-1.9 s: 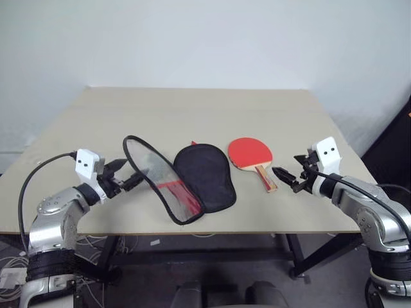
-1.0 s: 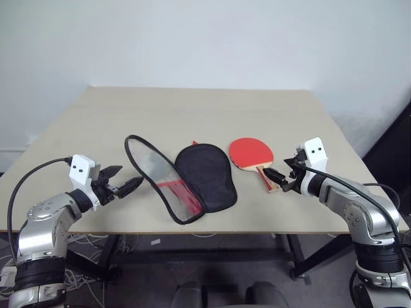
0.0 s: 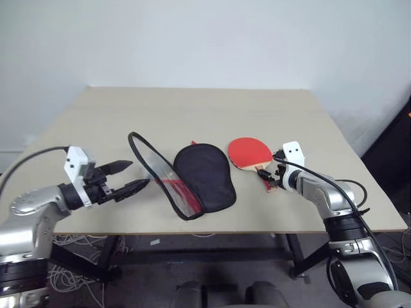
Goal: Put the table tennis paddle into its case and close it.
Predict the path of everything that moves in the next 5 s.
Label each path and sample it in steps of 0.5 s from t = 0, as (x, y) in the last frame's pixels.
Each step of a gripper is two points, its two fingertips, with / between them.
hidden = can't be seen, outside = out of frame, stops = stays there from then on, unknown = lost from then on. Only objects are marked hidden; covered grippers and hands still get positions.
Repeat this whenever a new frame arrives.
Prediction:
red table tennis paddle: (253, 159) (252, 159) (256, 155) (245, 148) (201, 151) (197, 162) (199, 165) (202, 163) stops
red and black paddle case: (186, 176) (183, 179) (180, 179) (177, 180) (176, 180) (176, 179) (177, 178) (178, 178) (178, 178) (178, 178) (185, 173)
blue-grey plush zipper charm: (154, 165) (153, 166) (150, 167) (146, 167) (146, 167) (145, 167) (146, 166) stops
left gripper: (134, 162)/(151, 180) (123, 139)/(138, 166) (124, 138)/(139, 164) (126, 138)/(142, 164) (126, 139)/(143, 164) (127, 141)/(143, 166) (126, 142)/(143, 166) (126, 142)/(143, 166) (119, 149)/(137, 170) (103, 165)/(121, 180) (140, 172)/(153, 182)
right gripper: (276, 166)/(256, 171) (268, 167)/(252, 171) (269, 165)/(259, 169) (258, 161)/(250, 164) (223, 165)/(216, 169) (217, 175)/(210, 179) (216, 177)/(209, 181) (216, 171)/(201, 178) (232, 157)/(213, 168) (276, 159)/(264, 179) (277, 157)/(266, 179)

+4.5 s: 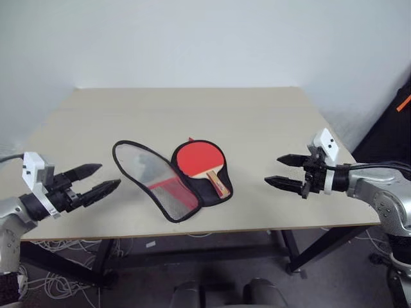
red and black paddle case: (178, 178) (185, 173) (192, 168) (202, 165) (206, 169) (206, 170) (206, 170) (207, 170) (205, 171) (205, 171) (210, 171)
blue-grey plush zipper charm: (146, 166) (147, 164) (149, 162) (149, 162) (149, 162) (149, 162) (149, 162) (150, 162) (148, 162) (148, 162) (155, 160)
left gripper: (103, 165)/(121, 180) (140, 172)/(153, 182) (177, 179)/(184, 183) (203, 185)/(208, 188) (207, 198)/(213, 201) (209, 201)/(214, 204) (200, 198)/(205, 200) (203, 189)/(206, 191) (203, 185)/(206, 187) (194, 186)/(197, 189) (203, 177)/(206, 180)
right gripper: (276, 159)/(264, 179) (277, 157)/(266, 179) (278, 155)/(267, 179) (276, 155)/(266, 179) (274, 155)/(264, 179) (273, 157)/(263, 180) (272, 160)/(262, 183) (271, 160)/(260, 183) (270, 160)/(258, 182) (268, 161)/(256, 183) (267, 161)/(255, 182)

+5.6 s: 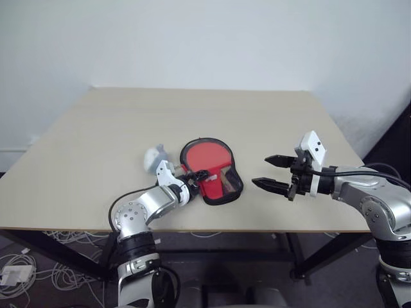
red table tennis paddle: (211, 164) (211, 164) (212, 170) (214, 178) (216, 194) (217, 210) (210, 213) (206, 213) stops
red and black paddle case: (211, 171) (212, 171) (213, 177) (215, 185) (218, 202) (218, 218) (210, 222) (205, 222) stops
blue-grey plush zipper charm: (156, 160) (156, 160) (158, 164) (160, 169) (163, 178) (164, 186) (162, 184) (160, 182) stops
left gripper: (206, 171)/(209, 173) (203, 180)/(205, 183) (203, 192)/(206, 194) (206, 201)/(209, 205) (207, 221)/(209, 225) (205, 239)/(207, 243) (193, 244)/(195, 247) (186, 239)/(187, 243) (181, 216)/(184, 222) (165, 164)/(176, 174) (150, 158)/(165, 164)
right gripper: (264, 159)/(251, 180) (263, 156)/(249, 177) (260, 156)/(247, 177) (258, 157)/(245, 178) (256, 159)/(244, 180) (256, 160)/(243, 180) (253, 160)/(241, 181) (251, 160)/(239, 181) (249, 162)/(237, 183) (241, 161)/(228, 181) (219, 162)/(206, 176)

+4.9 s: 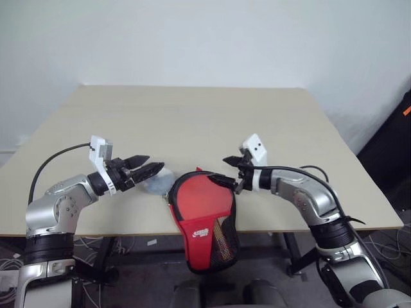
blue-grey plush zipper charm: (159, 182) (159, 182) (159, 182) (160, 181) (157, 183) (157, 183) (155, 182) (158, 175) (169, 165) (179, 154) (195, 144)
left gripper: (150, 157)/(165, 164) (150, 162)/(165, 168) (152, 168)/(166, 174) (159, 169)/(173, 175) (158, 172)/(172, 178) (161, 175)/(172, 178) (160, 176)/(166, 176) (161, 169)/(166, 170) (172, 159)/(177, 160) (182, 148)/(187, 149) (197, 139)/(202, 140)
right gripper: (222, 160)/(207, 176) (208, 172)/(202, 177) (202, 184)/(199, 187) (196, 187)/(193, 190) (195, 187)/(192, 190) stops

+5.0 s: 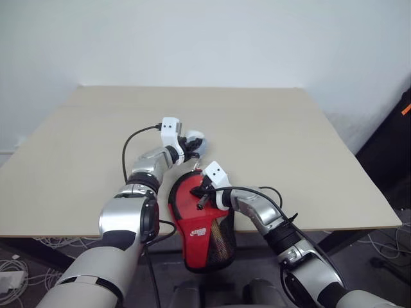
blue-grey plush zipper charm: (195, 144) (218, 165) (211, 170) (210, 174) (218, 172) (220, 171) (220, 171) (220, 171) (222, 169) (225, 166) (241, 169)
left gripper: (197, 139)/(202, 140) (220, 162)/(222, 167) (214, 161)/(215, 176) (194, 146)/(197, 167) (173, 147)/(182, 169) (187, 168)/(196, 184) (202, 186)/(207, 191) (210, 193)/(213, 195) (208, 197)/(211, 200) (204, 201)/(207, 204) (205, 202)/(207, 205)
right gripper: (193, 189)/(190, 191) (193, 189)/(190, 191) (189, 191)/(186, 194) (189, 191)/(185, 194) (216, 189)/(204, 206) (244, 173)/(230, 192) (244, 160)/(229, 178) (231, 158)/(215, 176) (227, 159)/(215, 172) (227, 162)/(221, 166) (242, 167)/(237, 170)

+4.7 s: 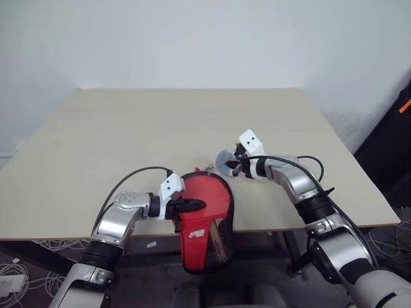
red table tennis paddle: (203, 212) (205, 212) (207, 211) (212, 215) (211, 217) (211, 217) (212, 217) (213, 218) (213, 220) (213, 223) (212, 226)
red and black paddle case: (202, 221) (205, 221) (207, 220) (212, 223) (210, 226) (210, 226) (211, 226) (212, 227) (212, 229) (210, 232) (209, 235)
blue-grey plush zipper charm: (229, 163) (249, 173) (268, 182) (280, 201) (280, 199) (278, 203) (277, 214) (276, 227) (273, 241) (269, 254) (265, 266)
left gripper: (204, 202)/(206, 205) (205, 202)/(208, 205) (207, 202)/(209, 205) (210, 201)/(212, 204) (211, 200)/(213, 203) (211, 199)/(214, 203) (213, 198)/(216, 201) (215, 198)/(218, 201) (217, 199)/(219, 201) (218, 200)/(221, 202) (220, 201)/(223, 203)
right gripper: (229, 161)/(225, 164) (250, 171)/(246, 174) (271, 181)/(266, 184) (284, 201)/(280, 205) (284, 199)/(280, 202) (282, 202)/(278, 206) (282, 213)/(277, 217) (281, 228)/(277, 231) (278, 243)/(274, 248) (275, 257)/(270, 261) (271, 270)/(266, 275)

